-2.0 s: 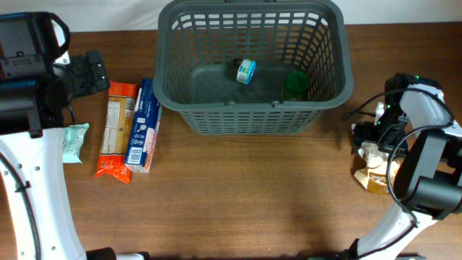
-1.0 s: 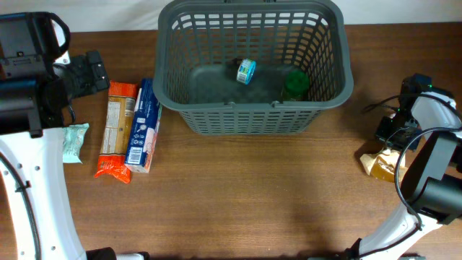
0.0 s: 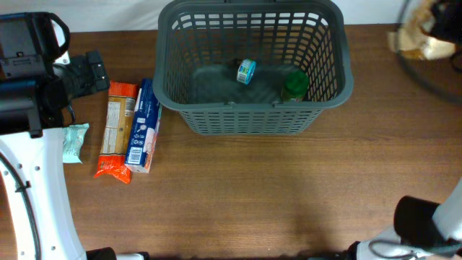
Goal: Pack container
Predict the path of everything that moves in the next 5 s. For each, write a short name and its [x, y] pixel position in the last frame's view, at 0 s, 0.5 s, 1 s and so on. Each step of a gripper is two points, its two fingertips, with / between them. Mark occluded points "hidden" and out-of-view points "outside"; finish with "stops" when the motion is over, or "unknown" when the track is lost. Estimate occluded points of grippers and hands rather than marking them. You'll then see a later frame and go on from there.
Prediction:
beige and brown pouch: [422, 32] [344, 47] [266, 61] [243, 90] stops
blue tissue multipack: [144, 126] [144, 126] [144, 126] [144, 126] [144, 126] [144, 126] [144, 126] [144, 123] [129, 88] [108, 40] hidden
robot's left gripper: [47, 80]/[97, 69] [47, 80]/[97, 69] [47, 80]/[97, 69] [47, 80]/[97, 69] [51, 74]/[100, 63] [92, 94]/[127, 93] [127, 113]/[154, 116] [148, 125]/[154, 126] [125, 79]/[129, 79] outside [231, 25]/[233, 30]
robot's right gripper: [426, 1]/[426, 1] [284, 24]/[284, 24] [261, 64]/[265, 61] [269, 44]/[295, 32] [446, 11]/outside [449, 72]/outside [439, 79]/outside stops

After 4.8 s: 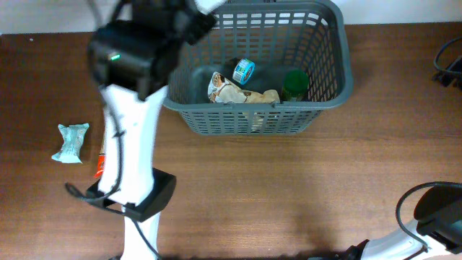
blue tissue multipack: hidden [239, 61] [232, 90] stops
orange spaghetti packet: [118, 131] [118, 131] [118, 131] [118, 131] [118, 131] [118, 131] [118, 131] [109, 118] [115, 25] [230, 16] [228, 74]
robot's left gripper: outside [239, 58]/[241, 66] [213, 22]/[232, 59] [33, 26]/[92, 46] [84, 113]/[120, 115] [104, 127]/[135, 128] [118, 129]/[128, 130] [107, 107]/[108, 107] outside [232, 26]/[232, 27] [231, 38]/[236, 74]

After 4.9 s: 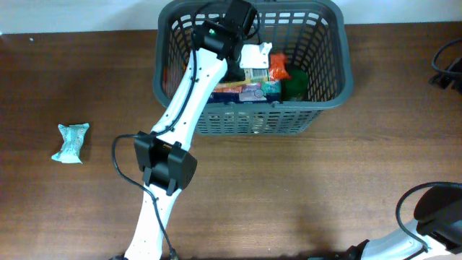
orange spaghetti packet: [227, 74] [233, 74] [237, 74] [237, 74] [237, 74] [237, 74] [237, 75] [237, 75] [237, 75] [237, 82] [237, 82]
small teal packet: [71, 143] [71, 143] [71, 143] [71, 143] [71, 143] [71, 142] [63, 50] hidden [247, 36] [224, 76] [224, 76]
robot's left gripper: [233, 50]/[235, 75] outside/[195, 31] [36, 62]/[86, 70] [46, 134]/[84, 132] [53, 147]/[87, 141] [73, 150]/[85, 148] [60, 65]/[61, 65] outside [235, 44]/[235, 46] [228, 40]/[238, 74] outside/[195, 6]

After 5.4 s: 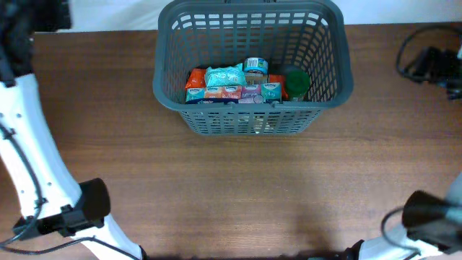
robot's left gripper: outside [7, 45]/[55, 38] [9, 48]/[57, 41] stops
robot's right gripper: [408, 72]/[447, 88] [436, 71]/outside [423, 79]/outside [413, 87]/outside [411, 92]/outside [349, 154]/[398, 145] [329, 172]/[370, 162] [315, 185]/[350, 177] [314, 188]/[348, 181] stops

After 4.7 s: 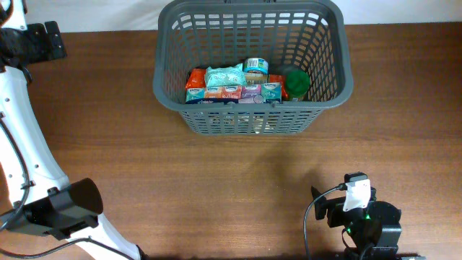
robot's left gripper: [9, 49]/[57, 41] [9, 49]/[57, 41] [9, 49]/[57, 41] [9, 49]/[57, 41] [9, 49]/[57, 41] [9, 49]/[57, 41] [69, 55]/[118, 57] [102, 86]/[149, 92] [120, 146]/[162, 152] [128, 159]/[167, 164] [130, 161]/[168, 166]
robot's right gripper: [314, 188]/[348, 181] [314, 188]/[348, 181] [315, 187]/[349, 181] [331, 158]/[371, 154] stops

